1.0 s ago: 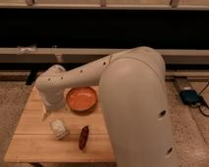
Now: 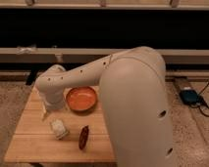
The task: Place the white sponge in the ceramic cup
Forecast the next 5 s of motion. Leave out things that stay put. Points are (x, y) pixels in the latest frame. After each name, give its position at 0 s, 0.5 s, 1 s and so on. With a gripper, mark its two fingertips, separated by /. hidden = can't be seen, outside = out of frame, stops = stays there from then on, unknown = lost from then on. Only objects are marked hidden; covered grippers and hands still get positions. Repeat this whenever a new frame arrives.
white sponge: (59, 129) (59, 129) (59, 129) (59, 129) (59, 129) (59, 129) (60, 129) (60, 129) (57, 118) (54, 103) (52, 95)
robot's right gripper: (44, 120)/(68, 112) (44, 120)/(68, 112) (44, 122)/(68, 113) (44, 128)/(67, 118) (47, 129)/(69, 119) (49, 128)/(69, 118) (51, 128)/(64, 121) (57, 124)/(58, 123) (54, 113)/(56, 112) (52, 99)/(53, 98) (50, 85)/(51, 84)

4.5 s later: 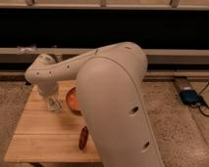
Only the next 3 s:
white sponge: (54, 103) (52, 95) (49, 87) (48, 84) (48, 87) (47, 91) (47, 93)
robot's right gripper: (52, 99)/(53, 98) (50, 85)/(51, 84) (46, 79)/(47, 79) (40, 78)/(48, 76) (31, 82)/(52, 76) (30, 85)/(52, 80) (30, 86)/(52, 80)

